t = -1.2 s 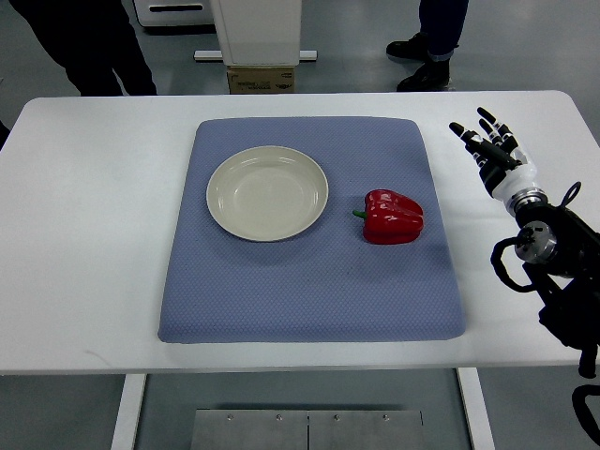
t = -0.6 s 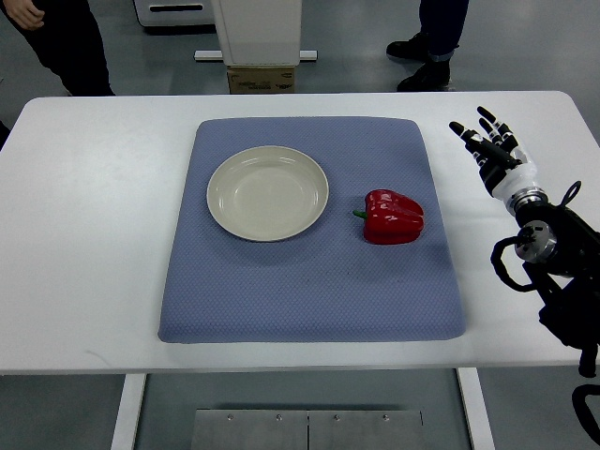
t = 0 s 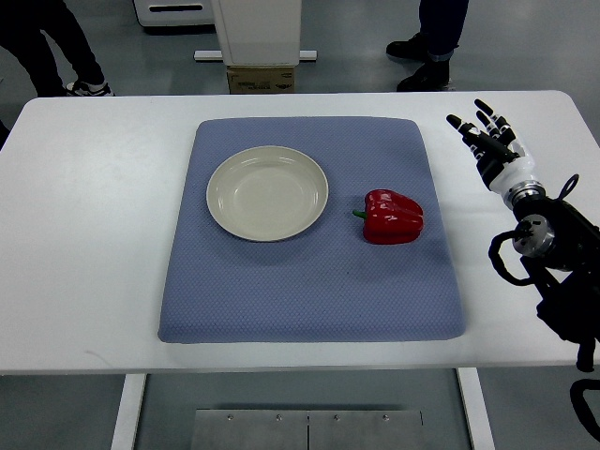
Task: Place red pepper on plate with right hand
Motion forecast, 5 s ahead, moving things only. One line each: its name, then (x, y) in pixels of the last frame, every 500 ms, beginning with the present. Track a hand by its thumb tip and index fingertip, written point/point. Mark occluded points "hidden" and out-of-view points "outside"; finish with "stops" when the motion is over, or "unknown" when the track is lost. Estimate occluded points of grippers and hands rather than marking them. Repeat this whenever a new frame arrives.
right robot hand: (448, 117)/(476, 101) (452, 111)/(480, 93) (446, 114)/(473, 93) (426, 133)/(445, 101) (402, 151)/(406, 98) (396, 183)/(384, 122) (398, 218)/(373, 160) (399, 233)/(371, 179) (397, 238)/(370, 187) stops

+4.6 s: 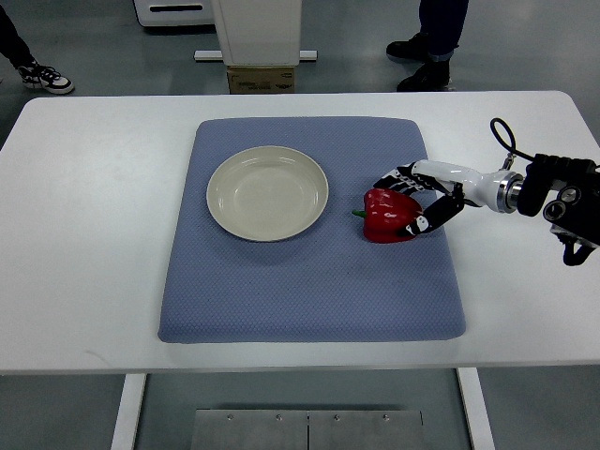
red bell pepper: (391, 216) (389, 217) (387, 215) (356, 178) (278, 170) (271, 175) (266, 181) (267, 186) (277, 198) stops
right robot hand: (398, 233)/(374, 187) (397, 233)/(373, 189) (394, 231)/(373, 189) (362, 196)/(347, 152) (283, 187)/(269, 142) (277, 192)/(262, 148) (271, 197)/(257, 154) (272, 202)/(260, 158) (280, 216)/(263, 166) (291, 187)/(279, 133) (345, 143)/(349, 96)

